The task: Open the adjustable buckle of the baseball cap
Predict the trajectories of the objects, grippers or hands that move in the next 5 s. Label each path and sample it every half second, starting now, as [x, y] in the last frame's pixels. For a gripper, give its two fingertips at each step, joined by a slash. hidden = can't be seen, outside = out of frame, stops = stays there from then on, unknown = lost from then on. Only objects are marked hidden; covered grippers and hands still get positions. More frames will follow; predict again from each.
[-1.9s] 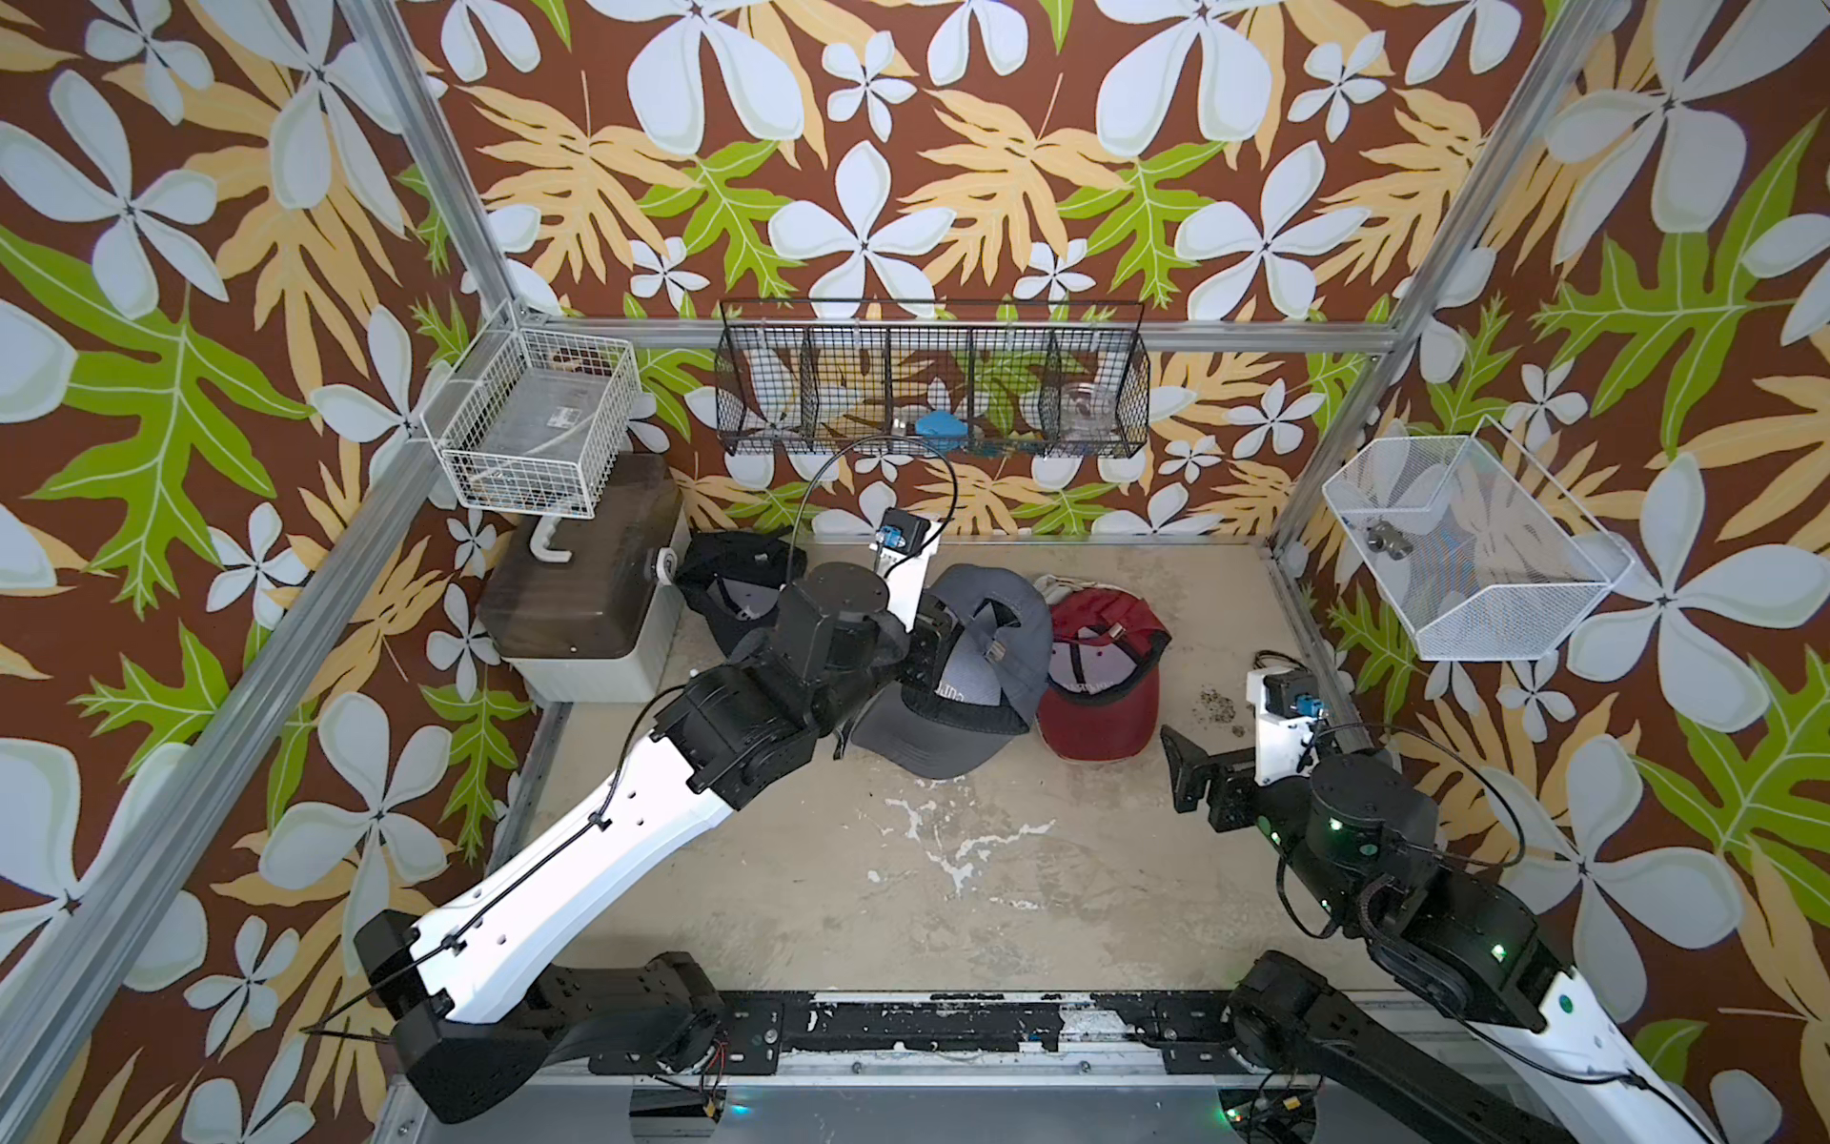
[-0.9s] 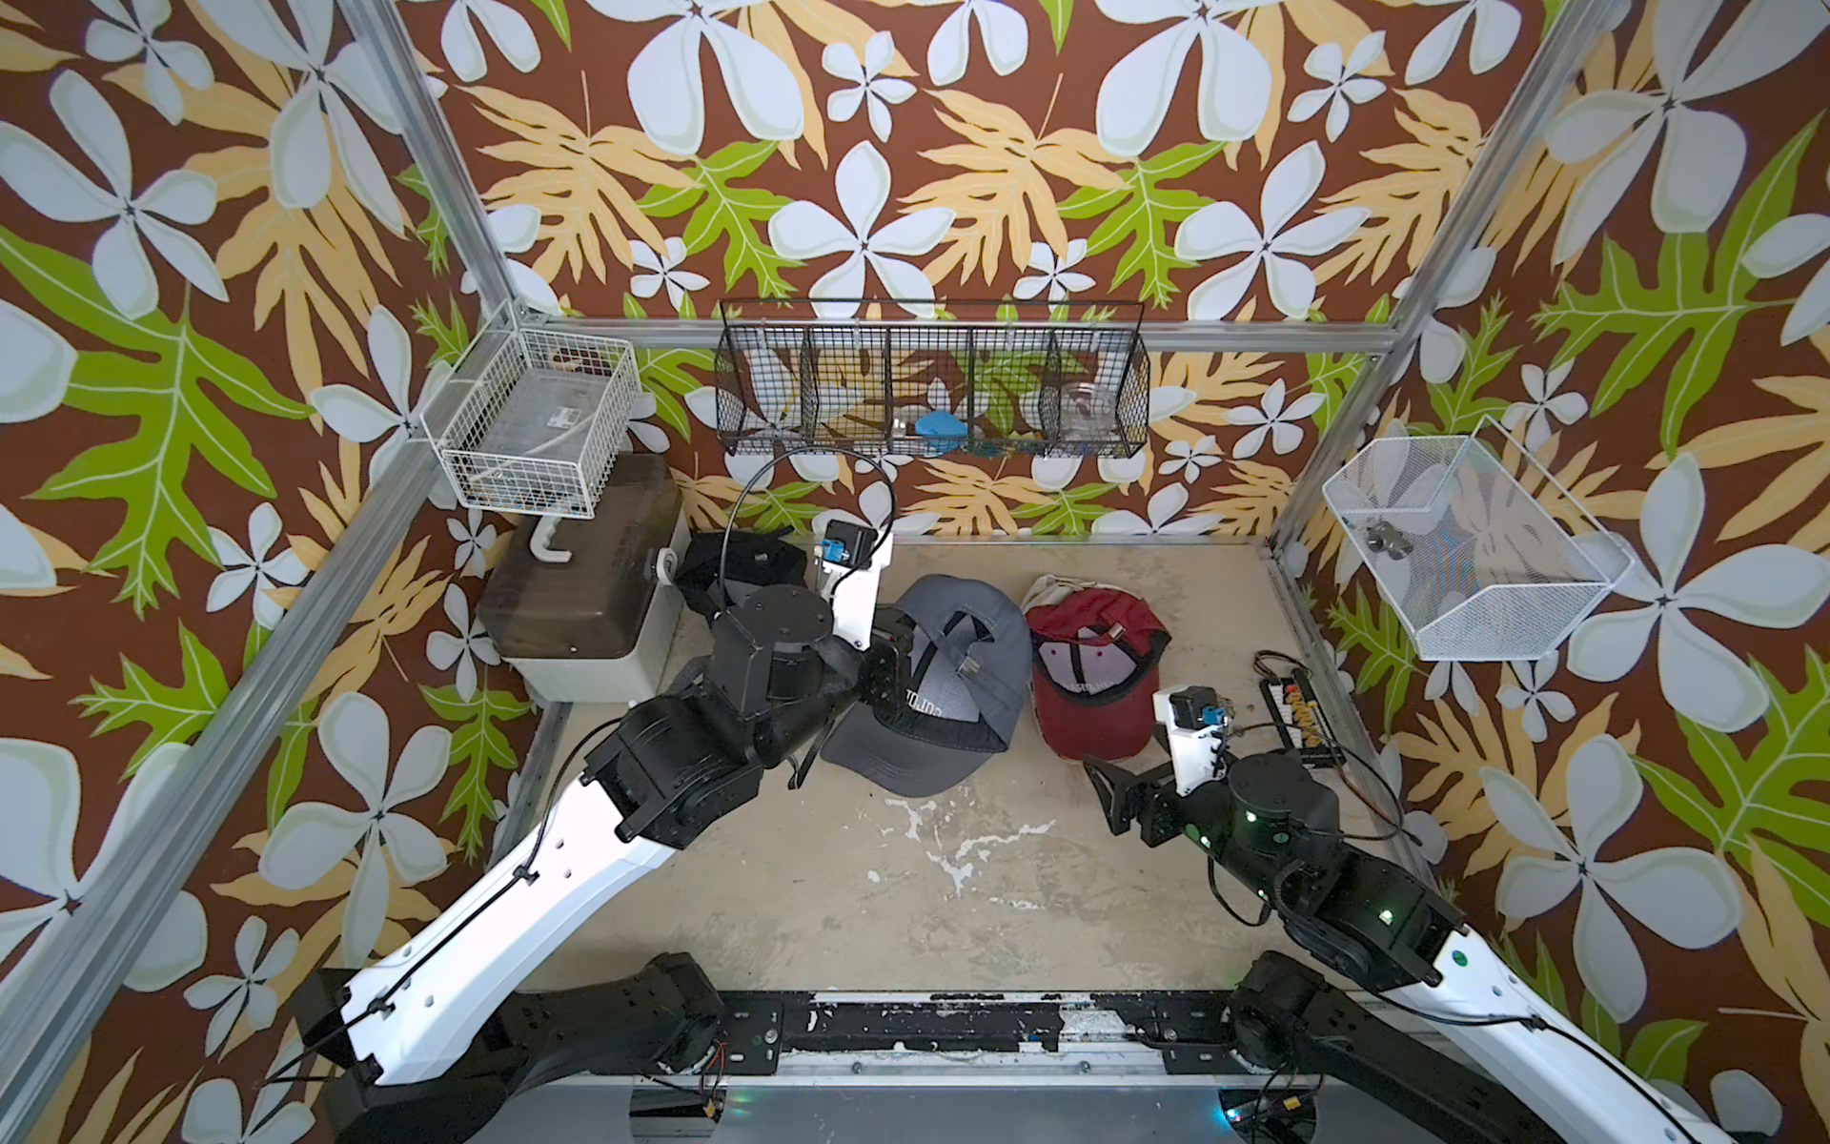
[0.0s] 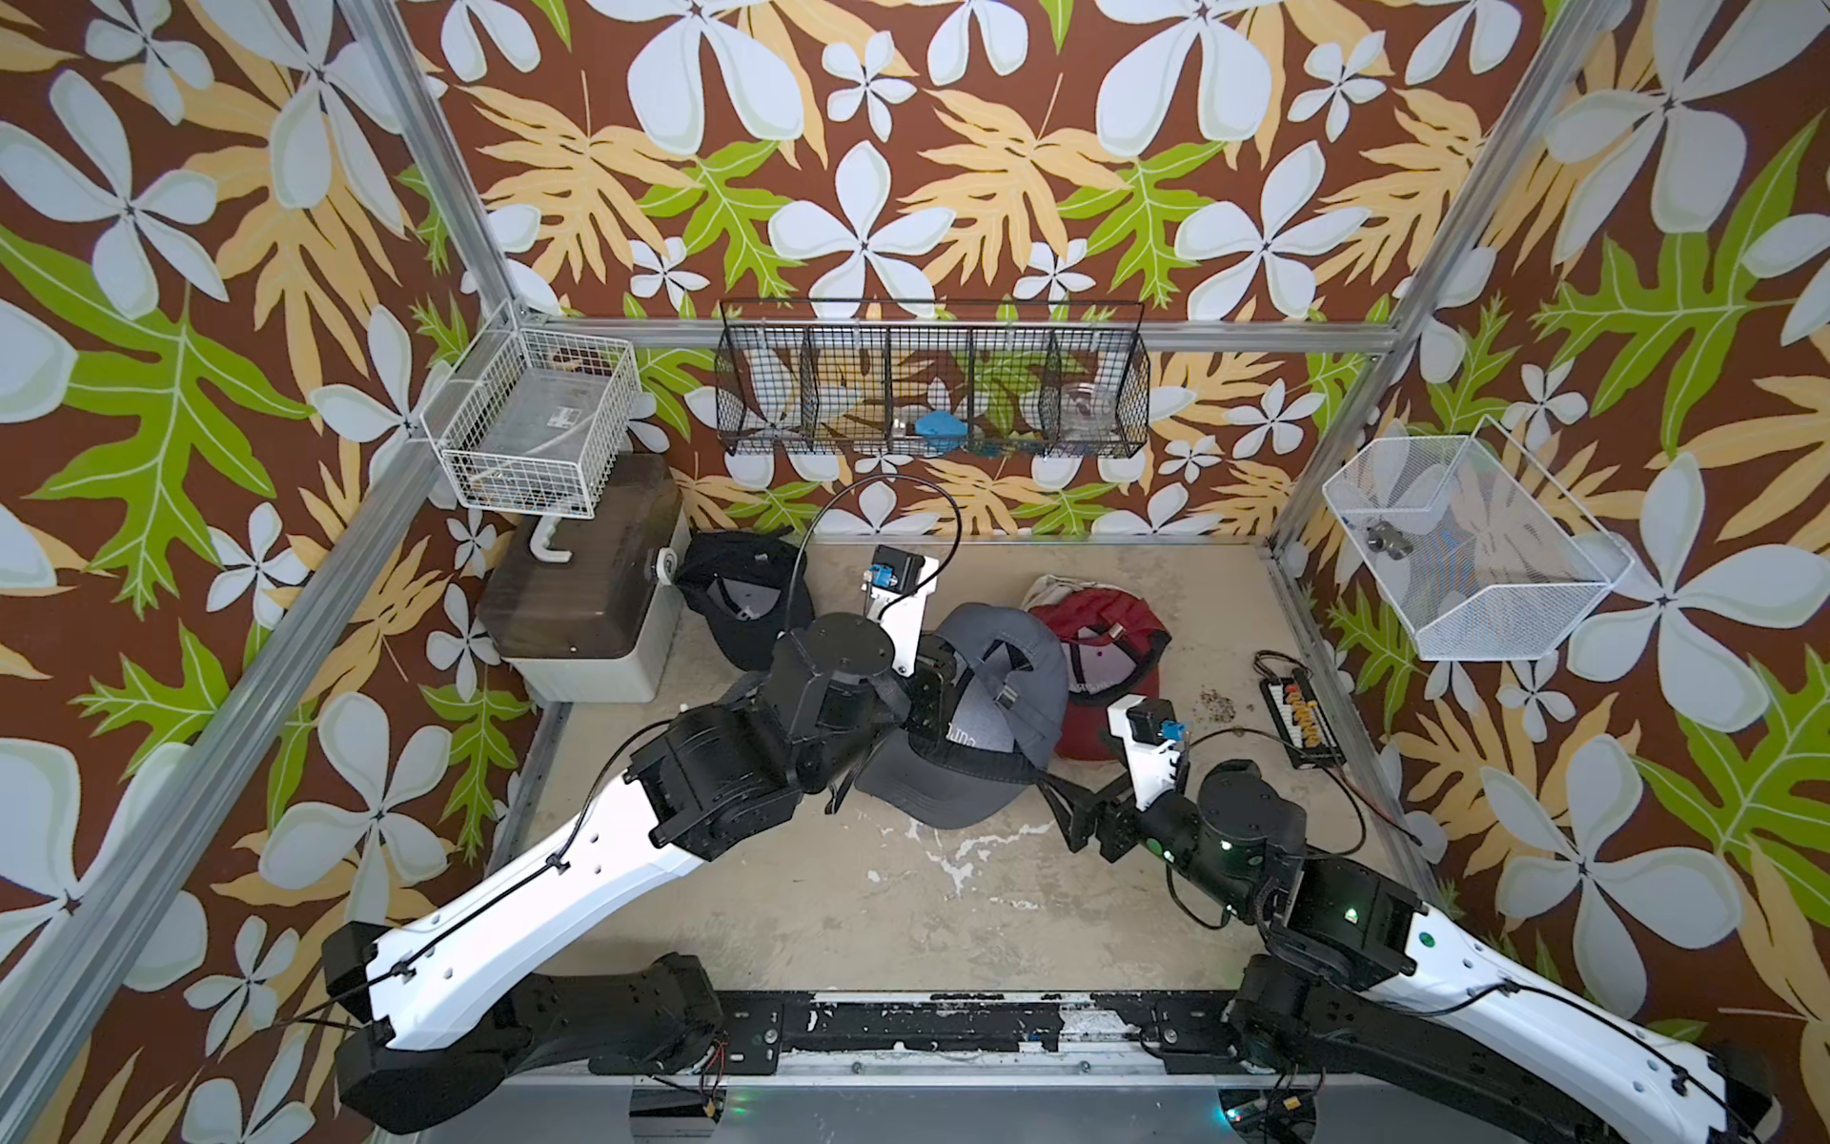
gray baseball cap: [966, 715] [987, 722] [1010, 737] [1035, 755] [1057, 772] [1079, 783] [1099, 769] [1073, 799] [1059, 820] stops
robot's left gripper: [954, 640]/[957, 641] [975, 651]/[978, 652] [998, 683]/[1002, 685] [1034, 737]/[1038, 739] [1044, 761]/[1047, 763] [1012, 789]/[1015, 791] [983, 793]/[1033, 833] [1001, 771]/[1051, 814] [1023, 758]/[1079, 805] [1035, 749]/[1089, 791] [1057, 761]/[1104, 801]
robot's right gripper: [1036, 773]/[1096, 734] [1037, 766]/[1099, 728] [1076, 744]/[1139, 716] [1098, 731]/[1159, 707] [1125, 717]/[1153, 706] [1147, 711]/[1150, 710] [1148, 717]/[1150, 717] [1114, 740]/[1116, 739] [1081, 762]/[1082, 761] stops

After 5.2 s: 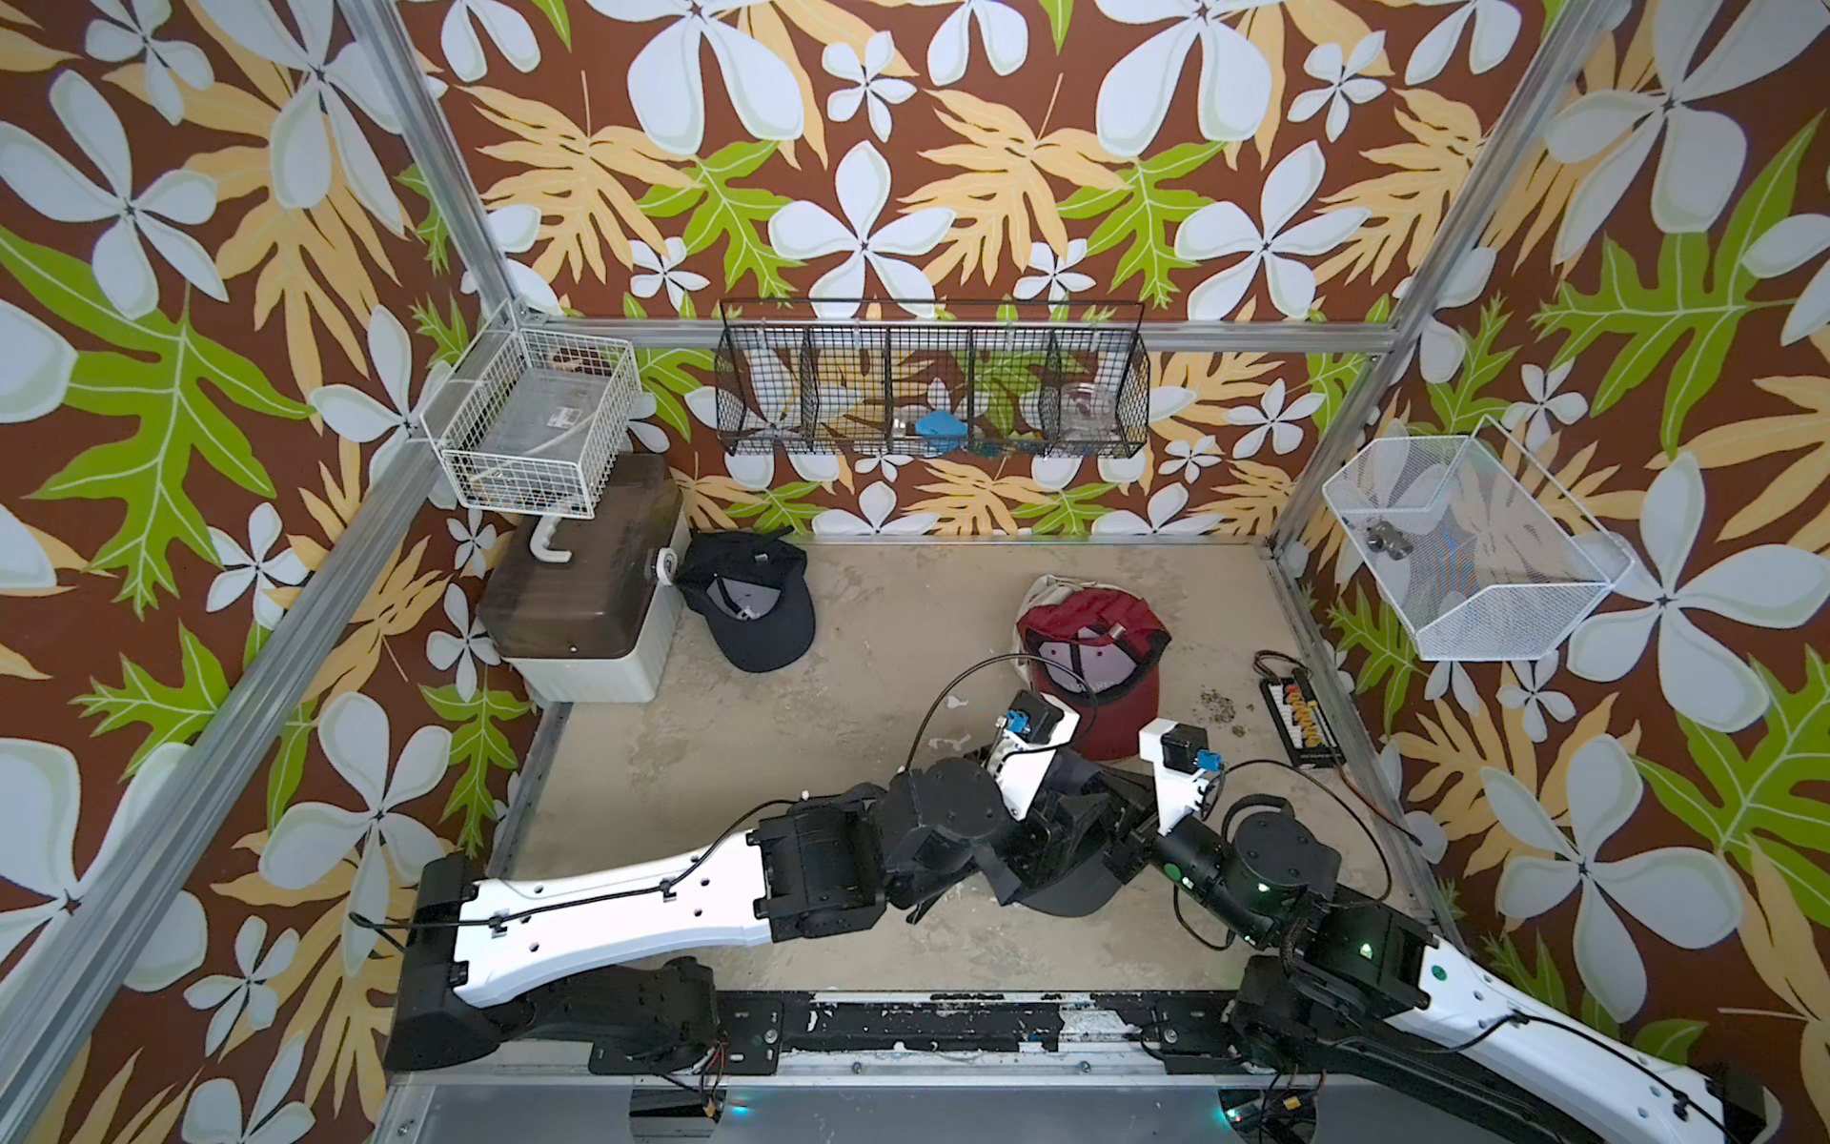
gray baseball cap: [1058, 832] [1049, 844] [1044, 846] [1049, 834] [1058, 812] [1061, 802] [1063, 796] [1064, 784] [1063, 756] [1061, 724] [1052, 701]
robot's left gripper: [1061, 763]/[1105, 800] [1053, 755]/[1094, 787] [1054, 746]/[1091, 772] [1070, 754]/[1077, 759] [1059, 772]/[1062, 773] [1050, 788]/[1053, 790] [1039, 804]/[1041, 805] [1033, 805]/[1037, 808] [1004, 816]/[1026, 831] [979, 798]/[1030, 831] [946, 788]/[1001, 817]
robot's right gripper: [1074, 768]/[1076, 767] [1070, 771]/[1071, 770] [1067, 771]/[1068, 770] [1066, 770]/[1068, 769] [1080, 754]/[1081, 754] [1086, 734]/[1087, 734] [1089, 730]/[1091, 729] [1096, 729]/[1098, 728] [1115, 687]/[1116, 687] [1093, 652]/[1095, 651] [1076, 628]/[1078, 628]

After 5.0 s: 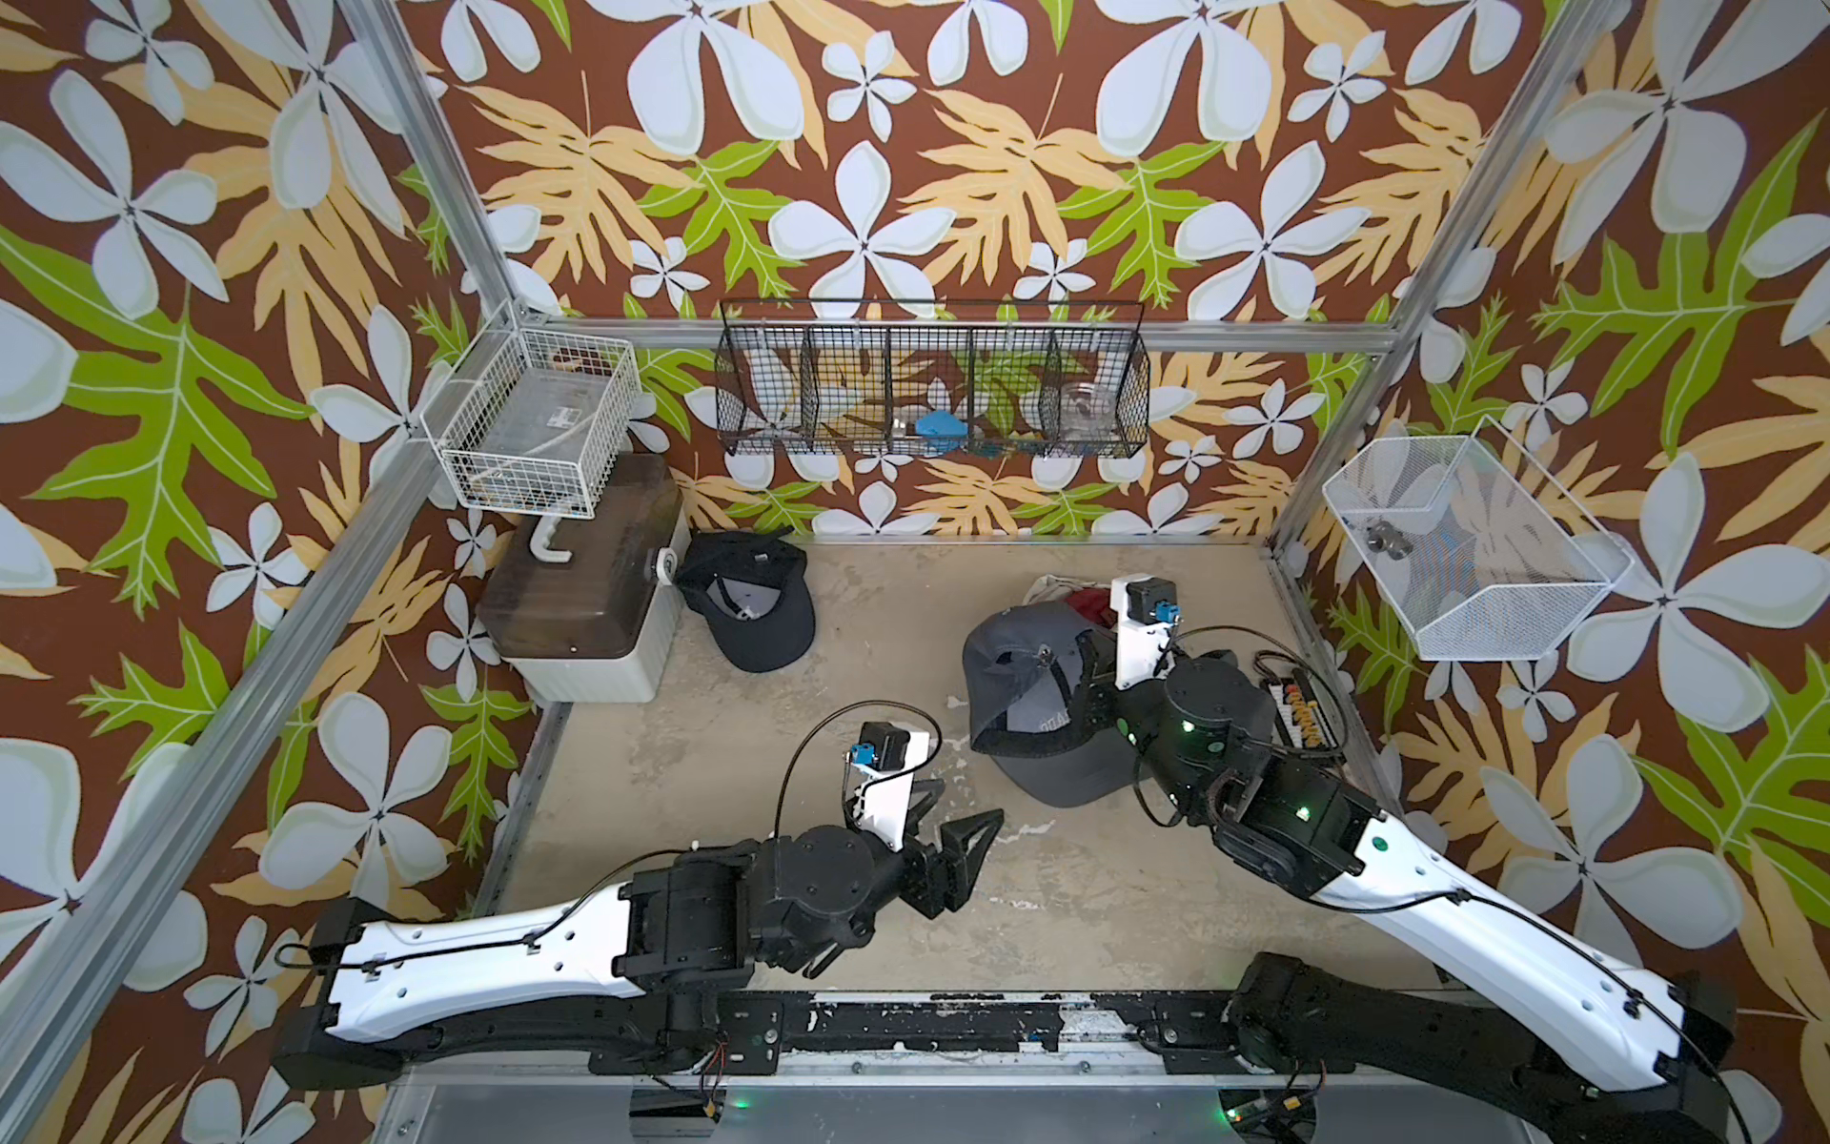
gray baseball cap: [1052, 701] [1064, 715] [1103, 733] [1102, 747] [1101, 760] [1094, 769] [1087, 777] [1078, 773] [1077, 772] [1075, 775] [1066, 784]
robot's left gripper: [946, 788]/[1001, 817] [930, 796]/[986, 824] [937, 793]/[994, 823] [971, 797]/[1027, 831] [977, 799]/[1032, 833] [999, 799]/[1053, 836] [1015, 790]/[1067, 827] [1024, 785]/[1075, 821] [1017, 788]/[1067, 822] [1018, 787]/[1067, 821] [1028, 772]/[1076, 805]
robot's right gripper: [1076, 628]/[1078, 628] [1106, 639]/[1108, 638] [1144, 666]/[1146, 666] [1154, 675]/[1156, 674] [1141, 683]/[1143, 683] [1124, 691]/[1126, 691] [1106, 697]/[1108, 697] [1098, 693]/[1099, 692] [1106, 692]/[1107, 691] [1102, 697]/[1103, 696] [1088, 707]/[1089, 707]

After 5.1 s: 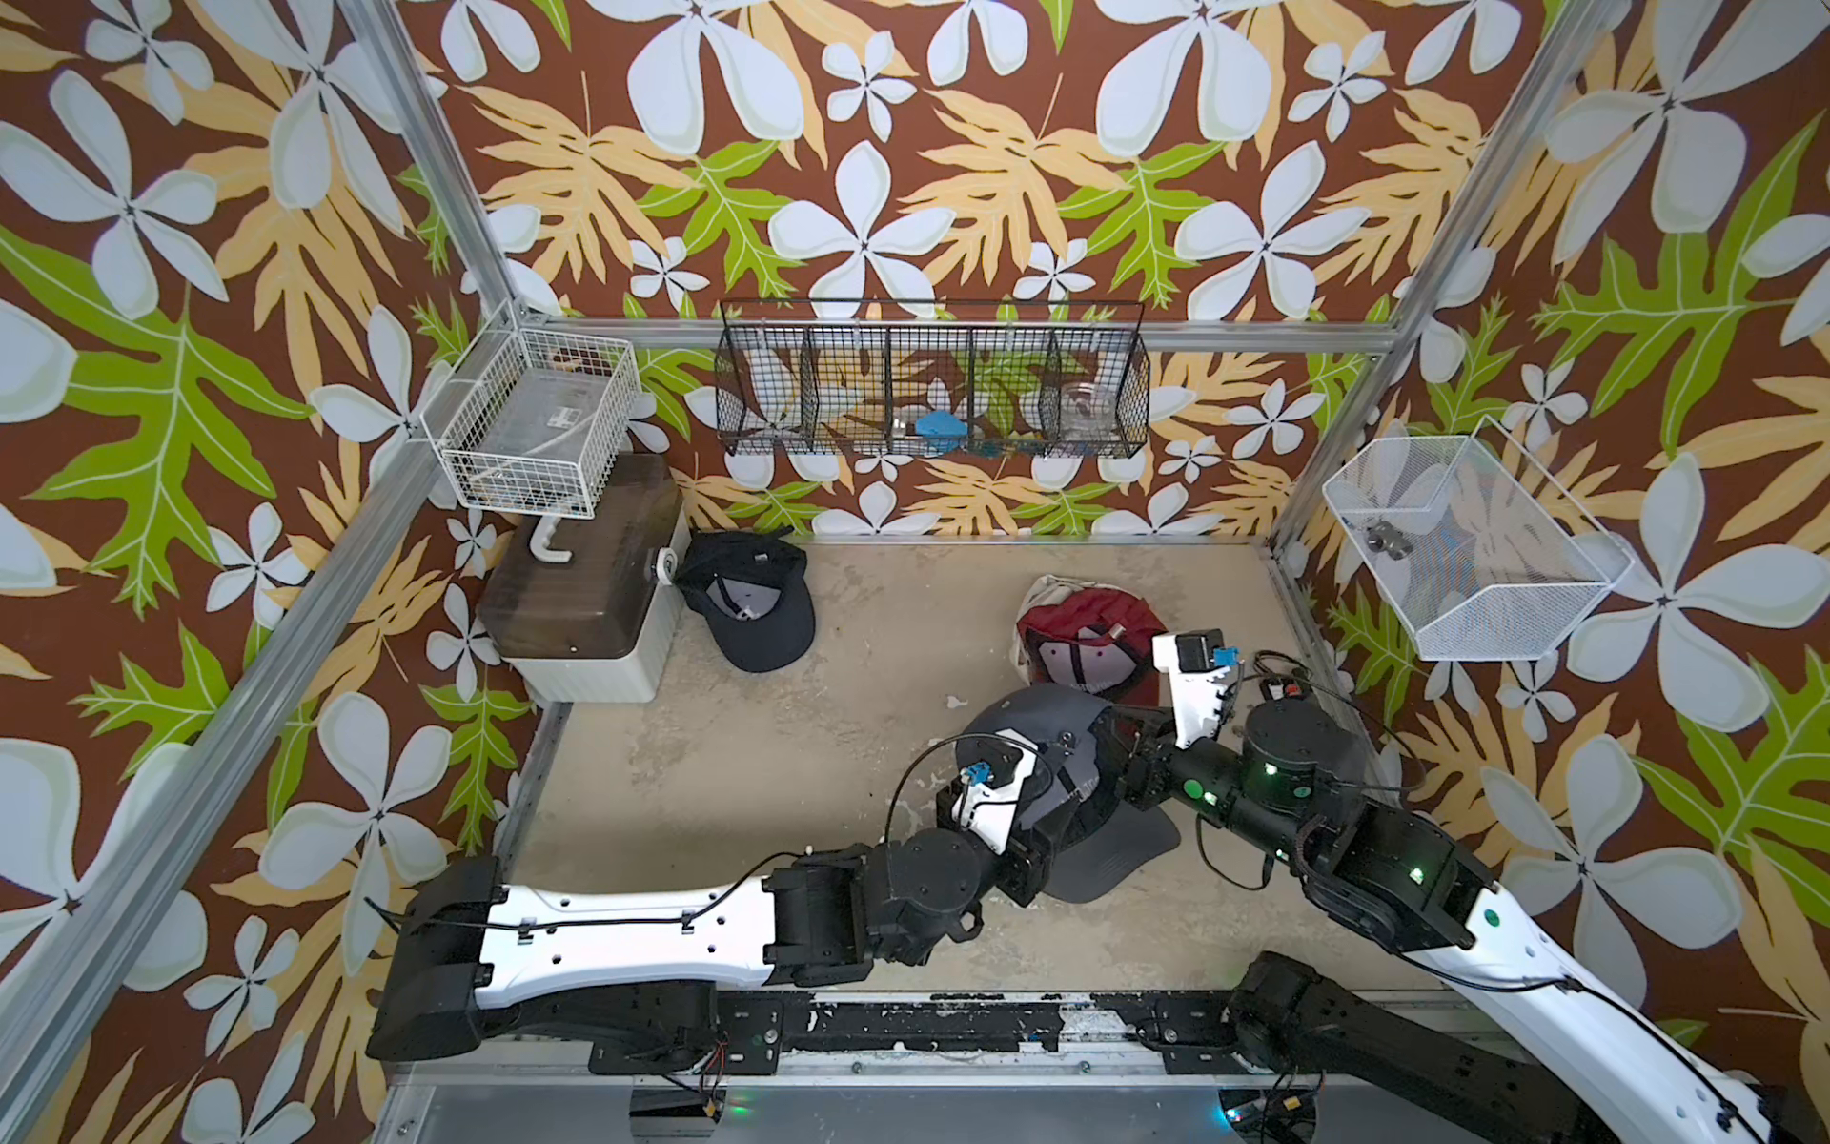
gray baseball cap: [1064, 786] [1064, 786] [1064, 795] [1069, 818] [1061, 842] [1051, 827] [1055, 827] [1059, 827] [1061, 823] stops
robot's left gripper: [1029, 769]/[1076, 801] [1030, 756]/[1072, 782] [1048, 762]/[1062, 771] [1050, 768]/[1053, 770] [1055, 764]/[1058, 766] [1064, 773]/[1068, 775] [1078, 781]/[1082, 784] [1082, 785]/[1085, 788] [1076, 789]/[1080, 791] [1060, 803]/[1064, 806] [1047, 802]/[1050, 805]
robot's right gripper: [1087, 711]/[1088, 710] [1084, 716]/[1085, 715] [1084, 721]/[1086, 720] [1096, 728]/[1098, 727] [1080, 764]/[1083, 762] [1083, 773]/[1094, 764] [1087, 773]/[1098, 763] [1086, 768]/[1091, 763] [1087, 765]/[1088, 764] [1098, 750]/[1099, 749] [1100, 737]/[1101, 737]

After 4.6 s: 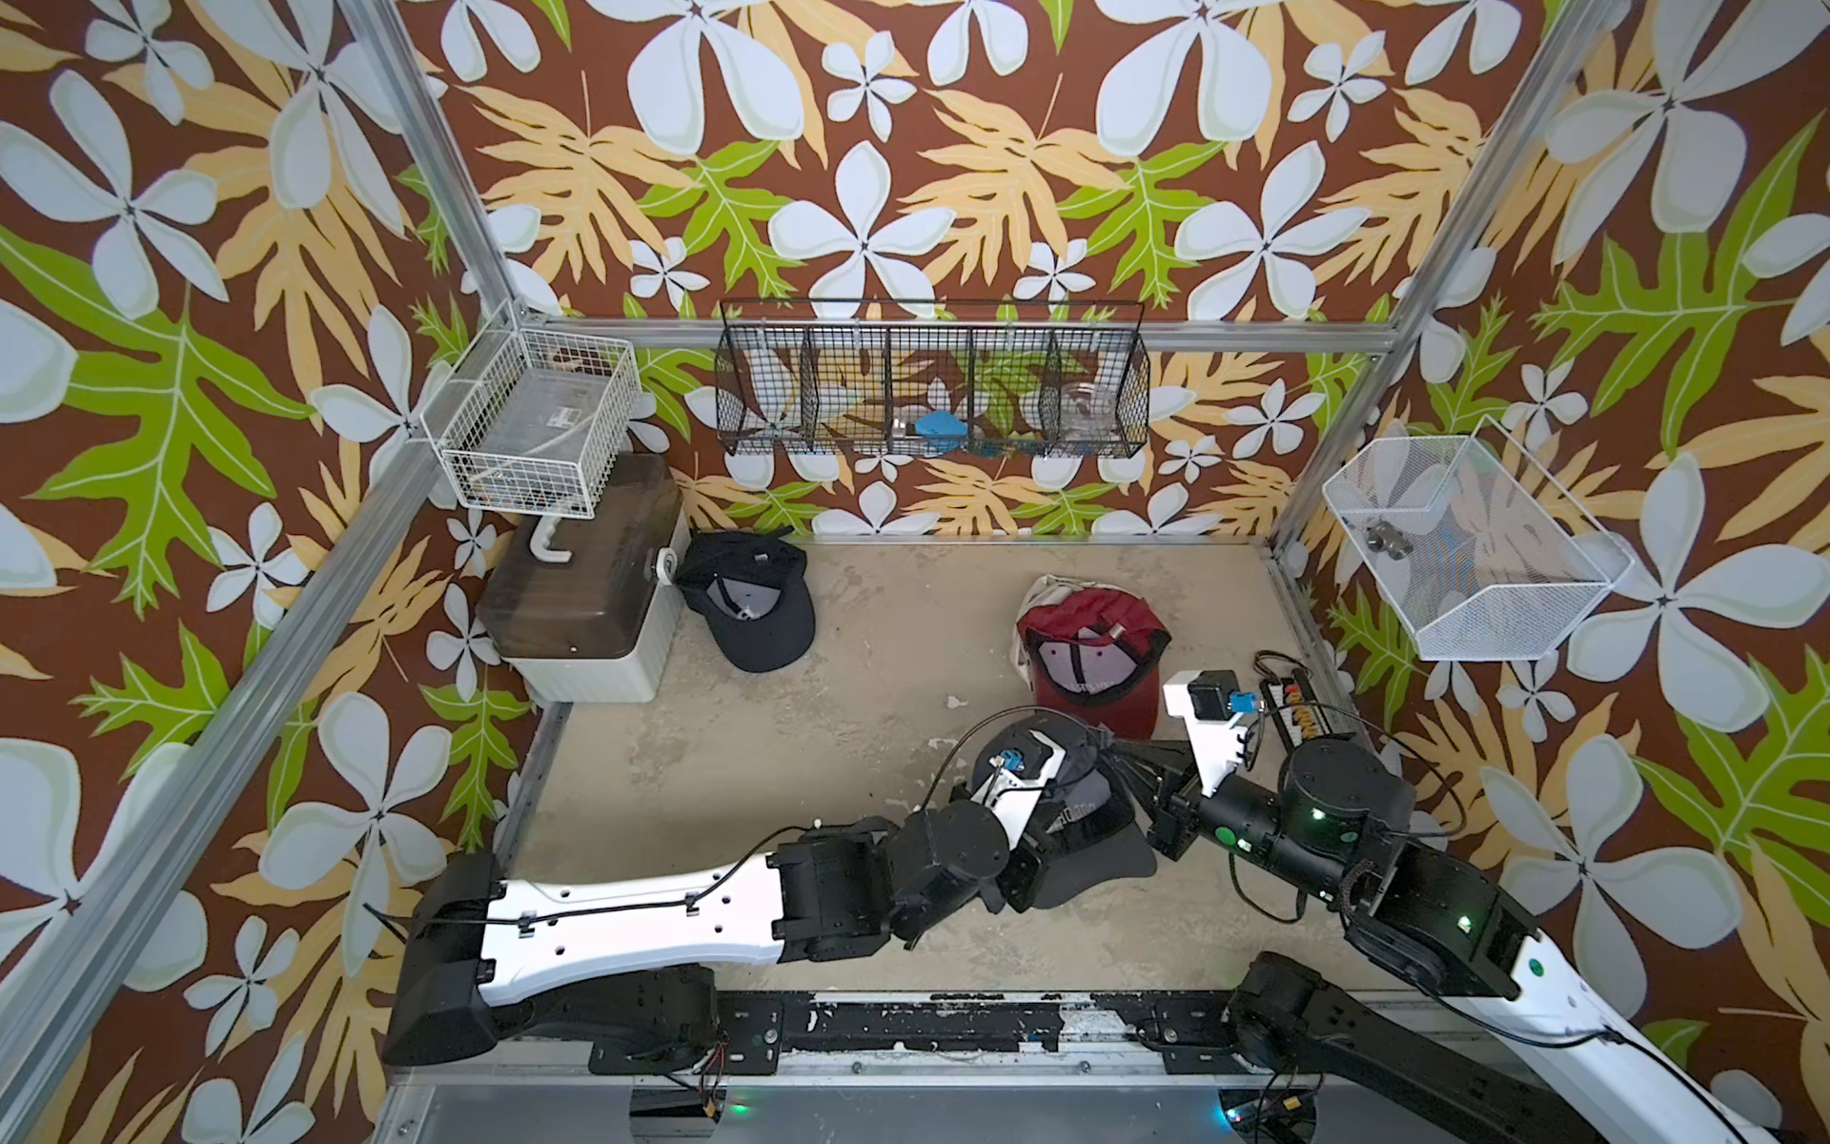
gray baseball cap: [1061, 812] [1055, 809] [1063, 801] [1071, 795] [1058, 807] [1025, 818] [984, 814] [944, 788] [899, 711] [823, 630] [761, 598]
robot's left gripper: [1057, 806]/[1060, 808] [1045, 802]/[1048, 804] [1034, 810]/[1038, 812] [1015, 802]/[1018, 804] [980, 798]/[983, 800] [946, 790]/[950, 792] [926, 759]/[929, 760] [913, 681]/[917, 682] [883, 603]/[886, 603] [818, 508]/[821, 508] [747, 493]/[779, 488]
robot's right gripper: [1099, 747]/[1100, 746] [1101, 735]/[1102, 734] [1115, 722]/[1116, 721] [1129, 709]/[1130, 709] [1115, 709]/[1117, 709] [1080, 730]/[1081, 730] [1054, 745]/[1056, 744] [1046, 742]/[1071, 728] [1088, 737]/[1126, 721] [1091, 742]/[1130, 726] [1100, 749]/[1138, 732]

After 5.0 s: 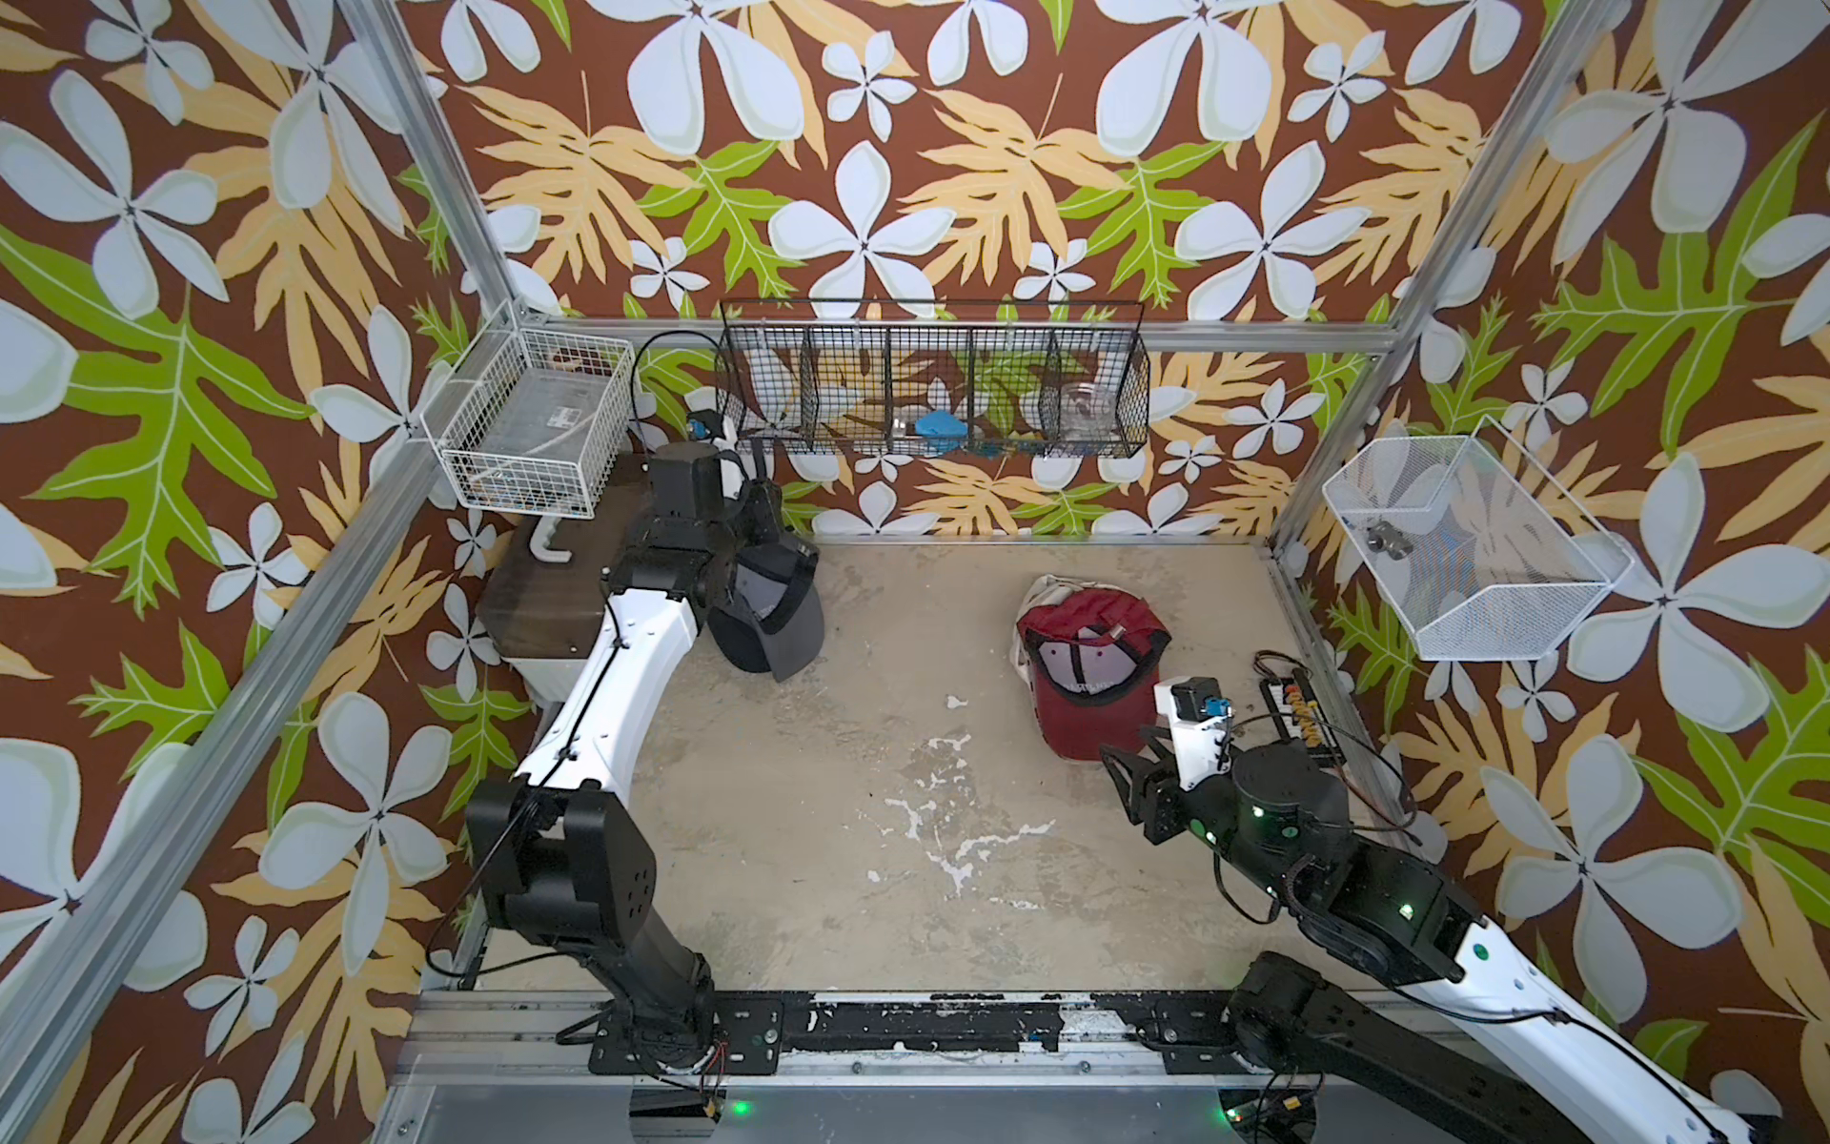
robot's left gripper: [747, 493]/[779, 488] [704, 518]/[767, 507] [756, 586]/[823, 581] [824, 669]/[890, 676] [886, 734]/[950, 755] [908, 772]/[970, 799] stops
robot's right gripper: [1100, 749]/[1138, 732] [1093, 751]/[1131, 735] [1105, 741]/[1144, 726] [1126, 706]/[1171, 698] [1156, 673]/[1199, 672] [1164, 659]/[1203, 661] [1148, 646]/[1183, 648] [1148, 647]/[1179, 651] [1145, 641]/[1164, 644] [1157, 632]/[1158, 633] [1146, 617]/[1147, 617]

